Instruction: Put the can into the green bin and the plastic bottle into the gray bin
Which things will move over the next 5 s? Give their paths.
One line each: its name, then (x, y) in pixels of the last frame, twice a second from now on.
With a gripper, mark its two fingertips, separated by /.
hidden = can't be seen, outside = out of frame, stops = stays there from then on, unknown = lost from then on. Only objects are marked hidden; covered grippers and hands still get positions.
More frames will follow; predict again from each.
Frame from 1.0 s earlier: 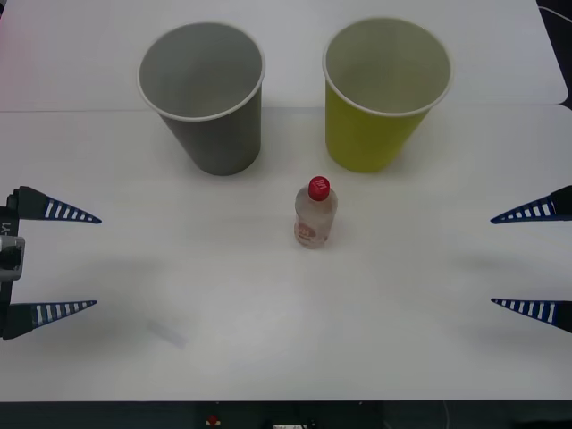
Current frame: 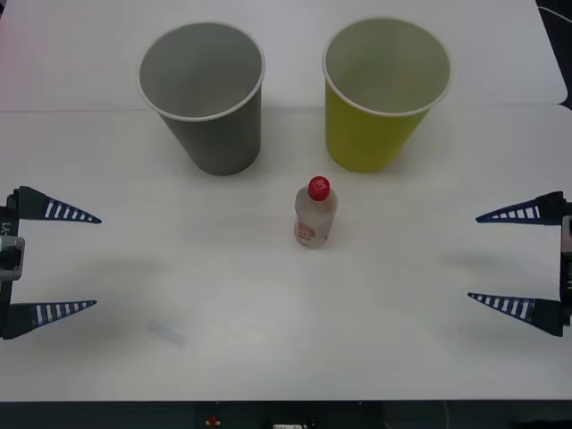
plastic bottle with red cap: (316, 214) (316, 214) (316, 214) (316, 214) (316, 214) (316, 214) (316, 214) (317, 213) (320, 211) (329, 207) (344, 204)
robot's right gripper: (476, 293)/(482, 223) (435, 283)/(447, 218) (400, 280)/(418, 220) (368, 274)/(391, 221) (341, 261)/(369, 214) (317, 251)/(347, 206) (295, 236)/(327, 195) (285, 227)/(317, 189) (301, 213)/(309, 203) (310, 209)/(318, 198) (325, 209)/(331, 197)

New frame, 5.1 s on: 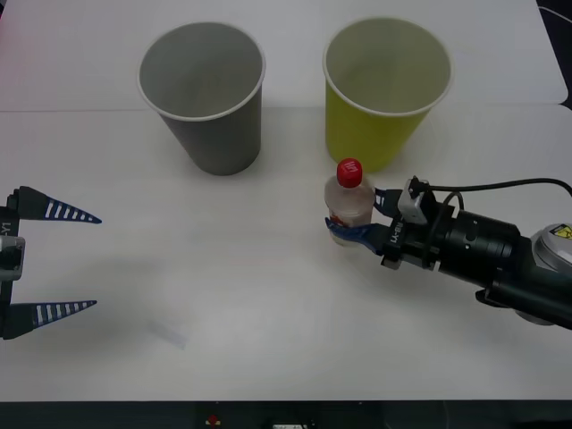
plastic bottle with red cap: (349, 204) (365, 185) (363, 149) (332, 99) (287, 46) (239, 18) (208, 21) (215, 48) (222, 75) (220, 91) (206, 96)
robot's right gripper: (328, 210)/(335, 197) (343, 201)/(348, 187) (339, 166)/(346, 153) (314, 121)/(323, 109) (267, 64)/(277, 53) (213, 14)/(225, 6) (181, 13)/(194, 5) (168, 27)/(195, 9) (170, 29)/outside (249, 65)/(285, 18) (336, 141)/(363, 79)

